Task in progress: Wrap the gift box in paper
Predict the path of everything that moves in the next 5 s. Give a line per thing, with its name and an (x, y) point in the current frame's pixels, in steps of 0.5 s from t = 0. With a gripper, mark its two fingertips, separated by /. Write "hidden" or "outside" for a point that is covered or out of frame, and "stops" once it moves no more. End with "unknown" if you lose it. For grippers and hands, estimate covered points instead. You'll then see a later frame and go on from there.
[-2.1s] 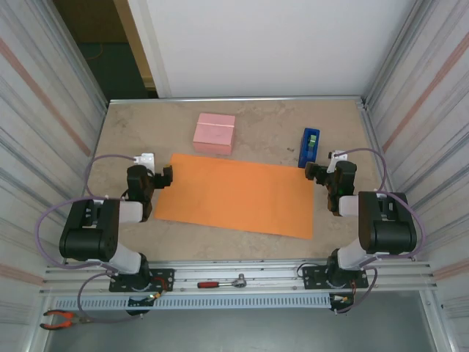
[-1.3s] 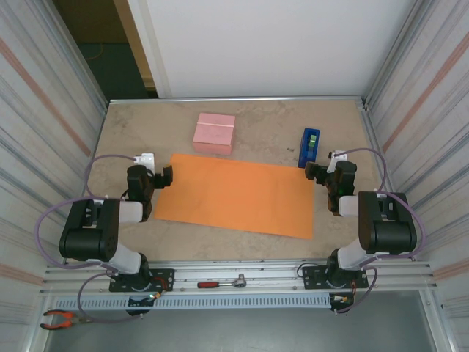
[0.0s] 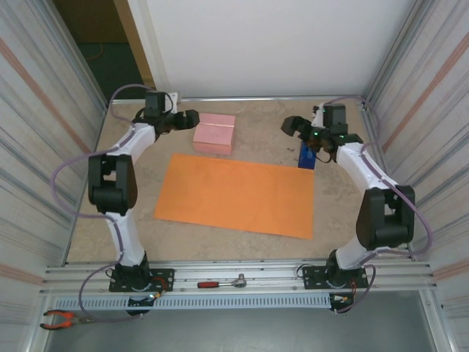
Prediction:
pink gift box: (214, 133) (226, 134) (230, 135) (232, 135) (235, 136) (238, 144) (240, 172) (242, 189) (244, 192) (243, 192) (234, 189)
orange wrapping paper: (237, 196) (237, 196) (237, 196) (237, 196) (237, 196) (237, 196) (237, 196) (237, 196) (237, 196) (236, 196) (227, 194)
robot's left gripper: (180, 119)/(196, 118) (204, 134)/(217, 131) (201, 140)/(215, 135) (212, 140)/(224, 134) (215, 137)/(222, 133) (217, 137)/(225, 135) (220, 179)/(230, 180) (222, 190)/(235, 191) (199, 174)/(213, 171) (193, 186)/(207, 181) (174, 193)/(188, 185)
robot's right gripper: (284, 126)/(302, 137) (248, 136)/(262, 146) (244, 126)/(258, 137) (237, 128)/(250, 136) (244, 135)/(250, 138) (249, 140)/(255, 143) (253, 183)/(259, 185) (249, 196)/(265, 201) (282, 177)/(294, 185) (281, 192)/(282, 193) (267, 182)/(268, 183)

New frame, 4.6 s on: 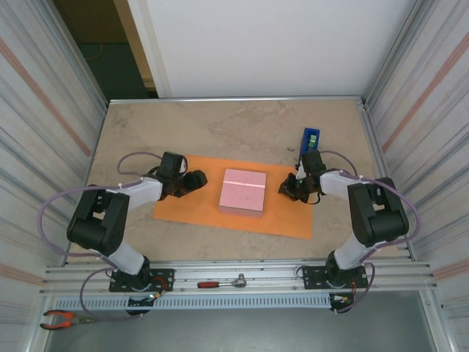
pink gift box: (243, 192) (232, 188) (224, 184) (224, 184) (224, 184) (224, 183) (223, 182) (222, 181) stops
orange wrapping paper: (236, 196) (225, 193) (215, 191) stops
robot's left gripper: (191, 187)/(204, 181) (170, 194)/(183, 185) (166, 184)/(180, 176) (184, 180)/(197, 175) (195, 189)/(206, 184) (202, 186)/(210, 183) (202, 183)/(210, 179) (200, 184)/(208, 181) stops
robot's right gripper: (280, 192)/(281, 193) (263, 179)/(264, 180) (257, 171)/(262, 173) (248, 172)/(260, 176) (240, 181)/(251, 184) (239, 178)/(244, 180) (239, 175)/(244, 176) (237, 174)/(241, 176) (236, 174)/(241, 176) (236, 176)/(241, 178) (235, 178)/(240, 180)

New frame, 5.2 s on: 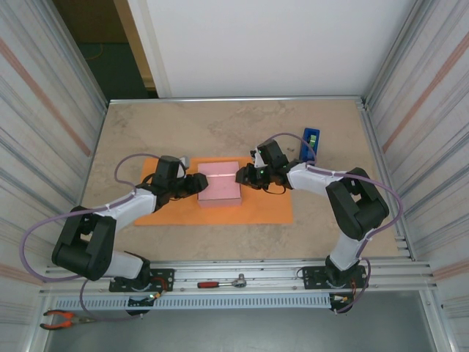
orange wrapping paper: (215, 191) (215, 191) (215, 191) (215, 191) (215, 191) (215, 191) (215, 191) (214, 190) (213, 190) (213, 189) (199, 189)
robot's left gripper: (198, 185)/(207, 182) (193, 181)/(204, 177) (191, 186)/(203, 180) (195, 191)/(207, 186) (196, 192)/(208, 187) (194, 188)/(207, 184) (194, 180)/(208, 176) (194, 180)/(208, 176) (195, 180)/(209, 175) (195, 177)/(210, 173) (198, 171)/(212, 167)
robot's right gripper: (236, 180)/(240, 182) (239, 172)/(250, 177) (238, 179)/(248, 183) (235, 187)/(243, 190) (233, 186)/(240, 189) (265, 186)/(277, 191) (282, 206)/(296, 211) (271, 208)/(283, 211) (267, 189)/(280, 195) (274, 186)/(282, 189) (255, 184)/(255, 184)

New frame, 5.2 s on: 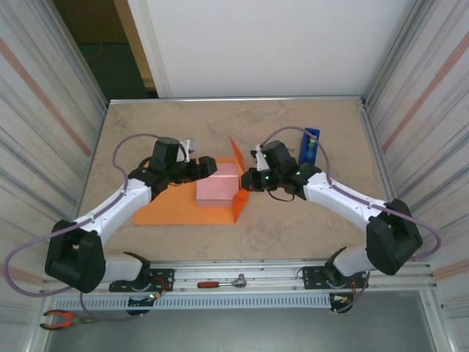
pink gift box: (218, 184) (218, 184) (218, 184) (218, 184) (217, 184) (215, 184) (215, 184) (220, 184) (232, 185) (245, 182) (249, 181)
orange wrapping paper: (193, 188) (193, 188) (193, 188) (194, 188) (192, 187) (190, 188) (190, 188) (195, 188) (206, 188) (219, 188) (223, 186)
robot's left gripper: (203, 170)/(216, 166) (214, 166)/(227, 162) (228, 167)/(237, 164) (227, 163)/(227, 163) (212, 172)/(212, 172) (203, 176)/(203, 176) (183, 175)/(202, 173) (192, 185)/(208, 182) (208, 187)/(219, 184) (224, 187)/(234, 183) (227, 182)/(236, 180)
robot's right gripper: (241, 182)/(241, 182) (234, 186)/(234, 186) (234, 186)/(235, 186) (246, 174)/(260, 176) (243, 178)/(249, 179) (220, 178)/(221, 178) (219, 182)/(219, 182) (219, 182)/(219, 182) (245, 160)/(256, 161) (280, 166)/(300, 173) (272, 176)/(281, 180)

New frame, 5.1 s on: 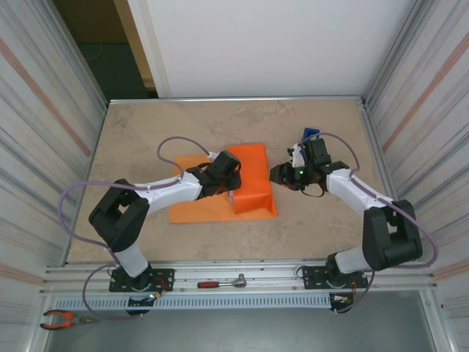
orange wrapping paper: (224, 185) (224, 184) (224, 184) (224, 184) (224, 184) (226, 182) (225, 182) (225, 182) (230, 181) (244, 181) (246, 181)
robot's left gripper: (227, 181)/(236, 179) (228, 180)/(236, 179) (219, 180)/(231, 179) (165, 202)/(181, 192) (174, 201)/(191, 193) (185, 185)/(201, 178) (182, 172)/(194, 167) (181, 176)/(186, 174) (189, 175)/(189, 175) (237, 177)/(237, 177) (242, 181)/(242, 181)
robot's right gripper: (268, 178)/(276, 181) (246, 175)/(246, 175) stops

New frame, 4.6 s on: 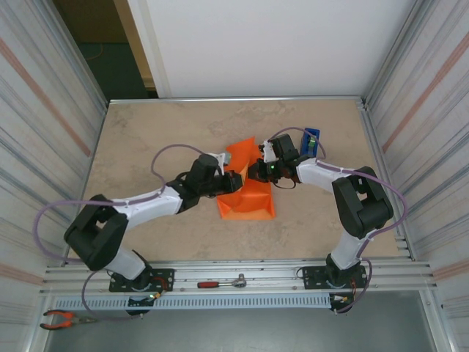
robot's left gripper: (243, 180)/(243, 180) (240, 183)/(240, 183) (241, 182)/(241, 182) (241, 182)/(241, 182) (231, 179)/(231, 179) (249, 173)/(249, 173) (264, 182)/(264, 182) (264, 181)/(264, 181) (264, 181)/(264, 181) (264, 181)/(264, 181) (259, 180)/(266, 176)
robot's right gripper: (247, 176)/(247, 176) (247, 176)/(247, 176) (251, 172)/(251, 172) (259, 161)/(259, 161) (257, 163)/(257, 163) (257, 163)/(257, 163) (257, 163)/(257, 163) (257, 163)/(257, 163) (267, 142)/(283, 153) (253, 153)/(272, 162) (259, 167)/(267, 171)

